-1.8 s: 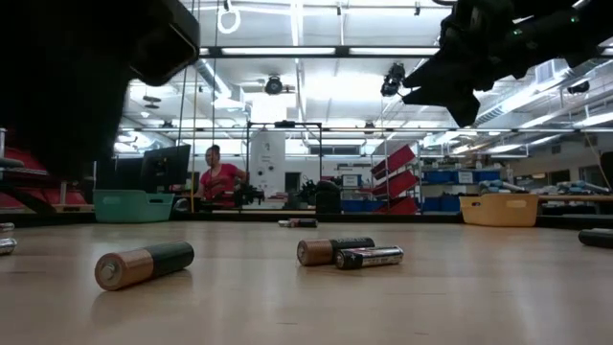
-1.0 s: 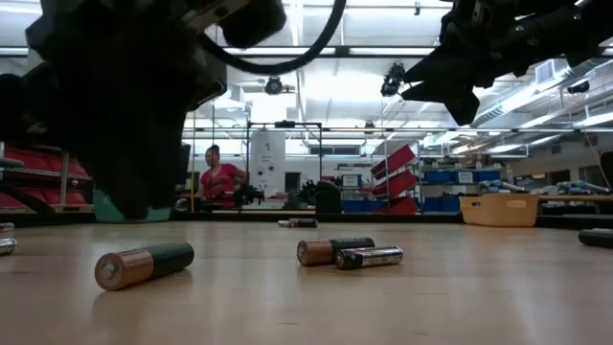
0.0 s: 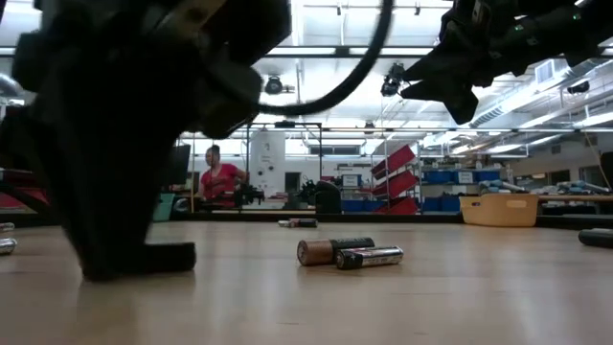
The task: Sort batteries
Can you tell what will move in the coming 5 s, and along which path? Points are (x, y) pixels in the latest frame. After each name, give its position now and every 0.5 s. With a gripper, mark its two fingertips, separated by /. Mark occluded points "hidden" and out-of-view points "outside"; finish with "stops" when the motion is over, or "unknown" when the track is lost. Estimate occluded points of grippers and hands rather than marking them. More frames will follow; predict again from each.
copper and black AA battery: (144, 260) (163, 248) (180, 243) (188, 241) (197, 239) (197, 238) (199, 215) (172, 172) (151, 164) (148, 170) hidden
robot's left gripper: (101, 281)/(118, 276) (158, 143)/(166, 140) (189, 165)/(193, 166) (208, 220)/(201, 223) (215, 217)/(211, 213) (214, 264)/(209, 267) (214, 233)/(213, 234) (190, 179)/(190, 179) (154, 166)/(157, 167) (148, 167)/(155, 170) (139, 158)/(152, 159)
robot's right gripper: (402, 80)/(401, 95) (402, 80)/(401, 96) (398, 81)/(399, 96) (398, 82)/(399, 97) (396, 87)/(398, 100) (396, 87)/(398, 101) (396, 88)/(398, 102) (396, 89)/(398, 102) (394, 84)/(396, 99) (394, 85)/(397, 100) (394, 90)/(397, 103)

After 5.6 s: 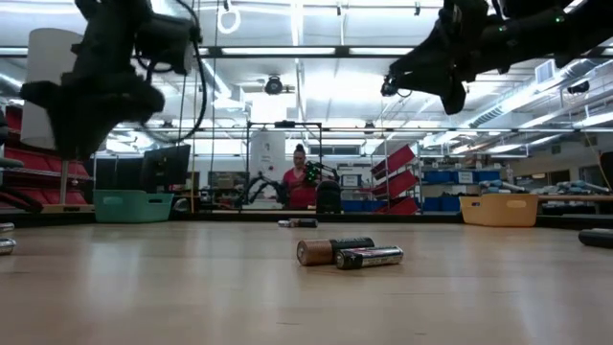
silver AAA battery: (4, 228) (4, 228) (4, 228) (4, 228) (4, 228) (4, 228) hidden hidden (164, 227) (203, 227) (263, 227)
robot's left gripper: (62, 159)/(81, 159) outside/(16, 188) (37, 178)/(44, 179) outside outside outside outside (21, 229)/(5, 235) (129, 194)/(123, 198) (219, 168)/(223, 168) (290, 206)/(302, 204)
robot's right gripper: (389, 70)/(391, 84) (391, 64)/(392, 79) (389, 65)/(390, 79) (390, 56)/(390, 72) (391, 57)/(392, 73) (390, 59)/(392, 75) (389, 59)/(391, 74) (390, 58)/(392, 73) (393, 51)/(393, 69) (398, 68)/(400, 85) (410, 181)/(418, 187)

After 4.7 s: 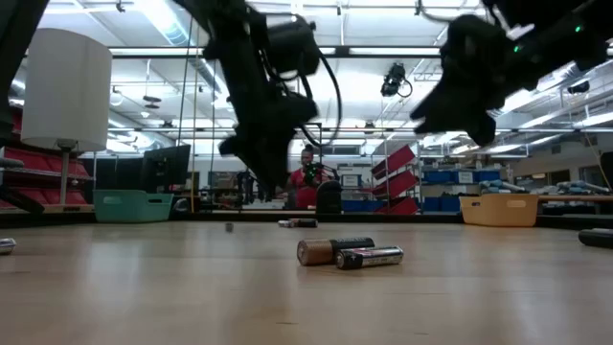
silver AAA battery: (229, 227) (286, 226) (334, 225) (363, 226) (367, 226) (370, 225) (378, 205) (395, 156) (461, 169) hidden hidden
robot's left gripper: (274, 191)/(284, 188) (292, 204)/(305, 202) (309, 157)/(320, 156) (305, 142)/(317, 139) (293, 127)/(301, 122) (272, 148)/(284, 142) (298, 169)/(304, 159) (309, 117)/(315, 97) (315, 120)/(319, 103) (314, 122)/(317, 105) (265, 134)/(269, 122)
robot's right gripper: (410, 119)/(414, 132) (399, 198)/(408, 203) (348, 197)/(359, 204) (356, 231)/(365, 233) (363, 235)/(368, 234) (365, 237)/(365, 237) (365, 209)/(365, 209) (364, 139)/(364, 140) (472, 171)/(473, 170) (486, 179)/(495, 173) (415, 97)/(413, 107)

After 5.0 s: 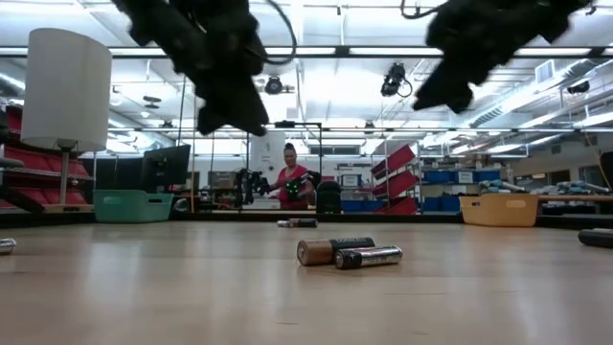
silver AAA battery: (2, 247) (2, 247) (2, 247) (2, 247) (28, 254) (102, 265) (224, 279) (386, 297) (511, 310) hidden hidden
copper and black AA battery: hidden hidden hidden hidden hidden (119, 174) (128, 173) (134, 172) hidden hidden hidden
robot's left gripper: (265, 134)/(269, 122) (112, 155)/(118, 140) outside outside outside (85, 187)/(86, 187) (146, 166)/(149, 167) (112, 169)/(117, 173) (118, 164)/(131, 169) (157, 120)/(172, 118) (167, 104)/(182, 100)
robot's right gripper: (415, 97)/(413, 107) (488, 127)/(473, 138) (479, 123)/(465, 133) (463, 115)/(453, 124) (462, 115)/(453, 123) (439, 89)/(428, 96) (404, 92)/(373, 107) (564, 16)/(490, 47) outside/(611, 103) outside outside

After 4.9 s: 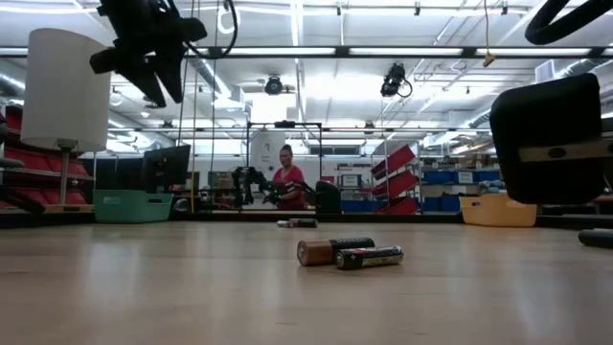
silver AAA battery: hidden hidden (418, 170) (495, 166) (487, 168) (486, 169) hidden hidden hidden hidden hidden
robot's left gripper: (165, 108)/(180, 103) (171, 101)/(186, 94) (211, 79)/(225, 65) (216, 106)/(229, 94) (249, 87)/(262, 73) (249, 88)/(262, 75) (225, 115)/(240, 105) (250, 109)/(263, 95) (254, 112)/(268, 97) stops
robot's right gripper: outside outside (420, 169)/(420, 170) (498, 165)/(499, 164) (489, 167)/(489, 166) (488, 172)/(491, 164) (446, 153)/(452, 153) (534, 163)/(547, 168) (611, 192)/outside outside (596, 255)/(610, 251)

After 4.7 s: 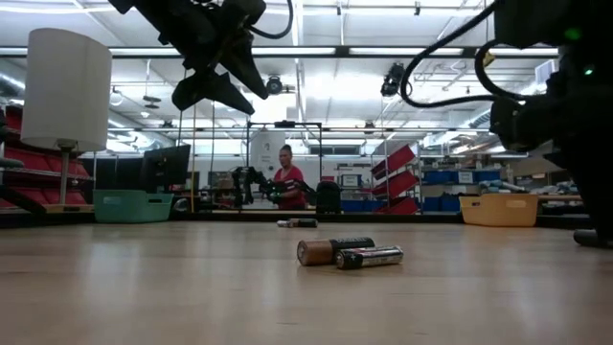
copper and black AA battery: (601, 239) (589, 239) (488, 195) (396, 123) (350, 52) (329, 18) (313, 27) (211, 123) (133, 181) hidden hidden
robot's left gripper: (254, 112)/(267, 97) (252, 114)/(265, 99) (252, 115)/(265, 99) (297, 63)/(305, 37) (314, 26)/(320, 0) (338, 19)/outside (343, 12)/(345, 4) (223, 122)/(227, 121) (139, 182)/(144, 184) (138, 179)/(148, 181) (201, 150)/(209, 147)
robot's right gripper: outside (597, 255)/(602, 254) (514, 219)/(516, 220) (352, 88)/(354, 93) (330, 32)/(331, 37) (325, 17)/(326, 22) (322, 6)/(325, 24) (340, 37)/(346, 60) (336, 30)/(340, 46) (336, 31)/(339, 44) (352, 78)/(352, 91)

